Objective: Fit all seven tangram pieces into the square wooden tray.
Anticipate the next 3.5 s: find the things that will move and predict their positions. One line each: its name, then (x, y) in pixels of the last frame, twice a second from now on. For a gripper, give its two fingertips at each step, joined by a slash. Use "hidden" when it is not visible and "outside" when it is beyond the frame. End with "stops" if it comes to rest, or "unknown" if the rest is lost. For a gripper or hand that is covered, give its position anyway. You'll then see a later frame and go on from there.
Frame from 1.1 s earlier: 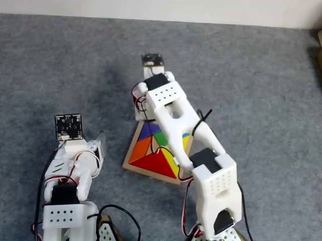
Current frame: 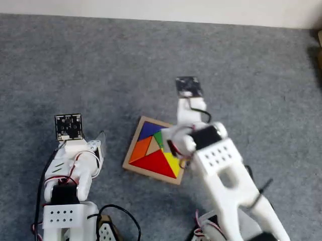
left gripper: (75, 135)/(103, 132) (77, 138)/(83, 138) (78, 145)/(82, 145) (89, 151)/(92, 151) (93, 156)/(96, 157) (94, 160)/(97, 160) (95, 163)/(98, 163) (95, 163)/(98, 163)
right gripper: (183, 113)/(191, 111) (211, 138)/(216, 138) (220, 161)/(223, 162) (221, 166)/(224, 167) (219, 169)/(222, 169) (216, 169)/(219, 169) (212, 169)/(215, 169) (212, 169)/(215, 169)

